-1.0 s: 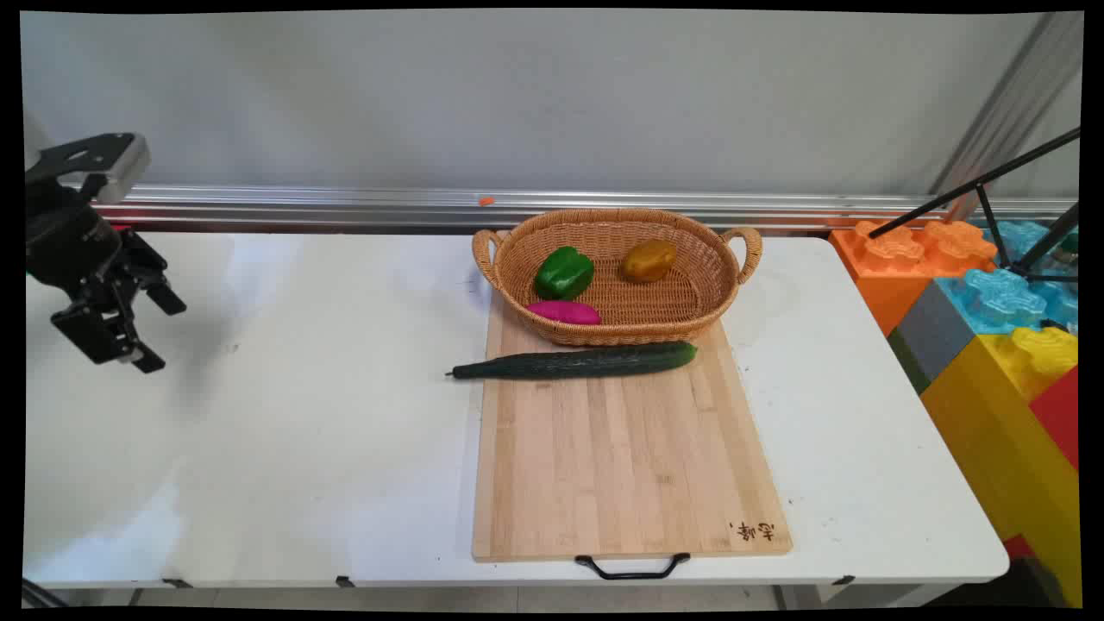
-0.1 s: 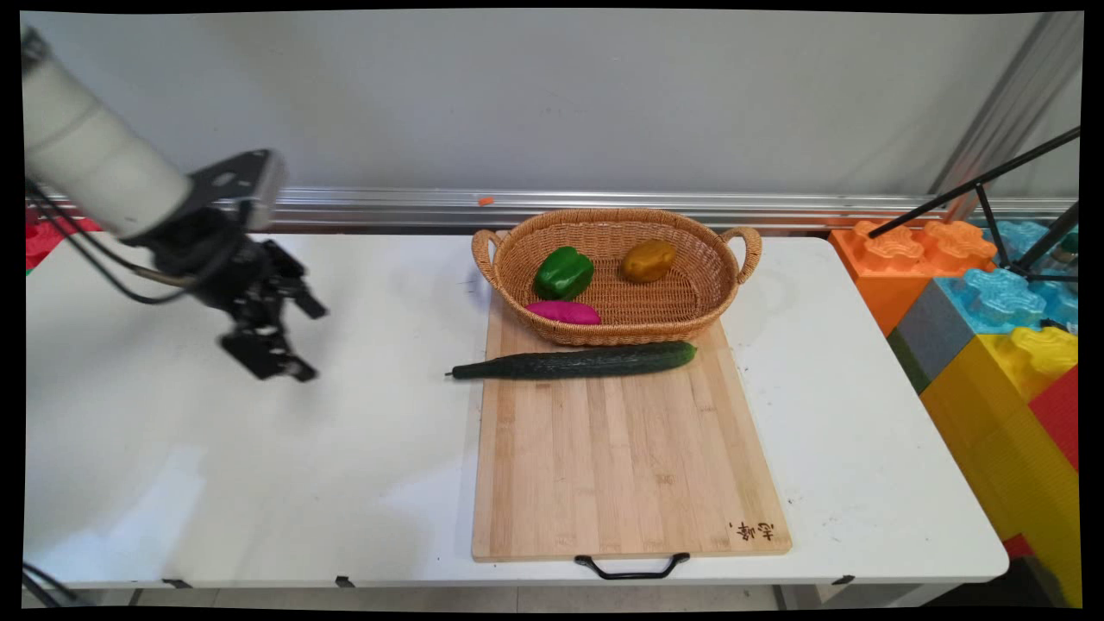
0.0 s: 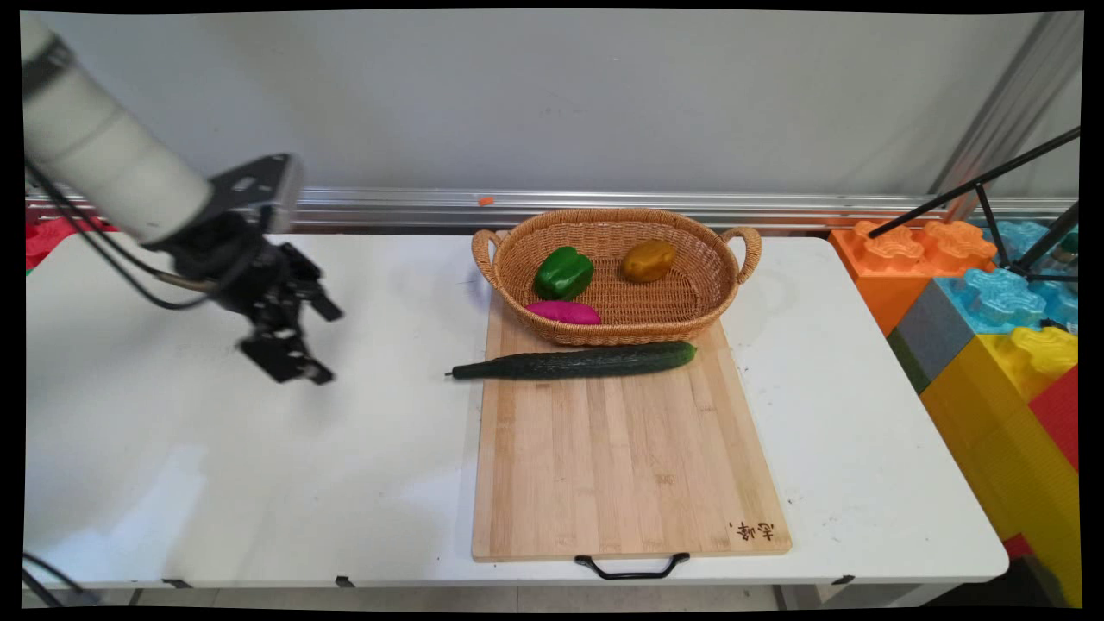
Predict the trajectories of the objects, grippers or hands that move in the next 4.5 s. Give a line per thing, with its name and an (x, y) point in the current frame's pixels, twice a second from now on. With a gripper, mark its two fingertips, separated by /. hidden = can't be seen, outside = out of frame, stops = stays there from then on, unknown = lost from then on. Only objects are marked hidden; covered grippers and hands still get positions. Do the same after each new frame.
long green cucumber: (581, 362) (581, 362) (581, 362) (581, 362) (582, 363) (583, 368) (598, 365) (634, 332) (668, 263) (662, 219)
black robot gripper: (336, 316)/(326, 378) (447, 320)/(449, 382) (497, 333)/(502, 395) (518, 340)/(525, 400) (525, 349)/(533, 401) (528, 366)/(530, 392) (545, 361)/(550, 385) (578, 331)/(584, 355) (612, 267)/(618, 290) (611, 226)/(618, 248)

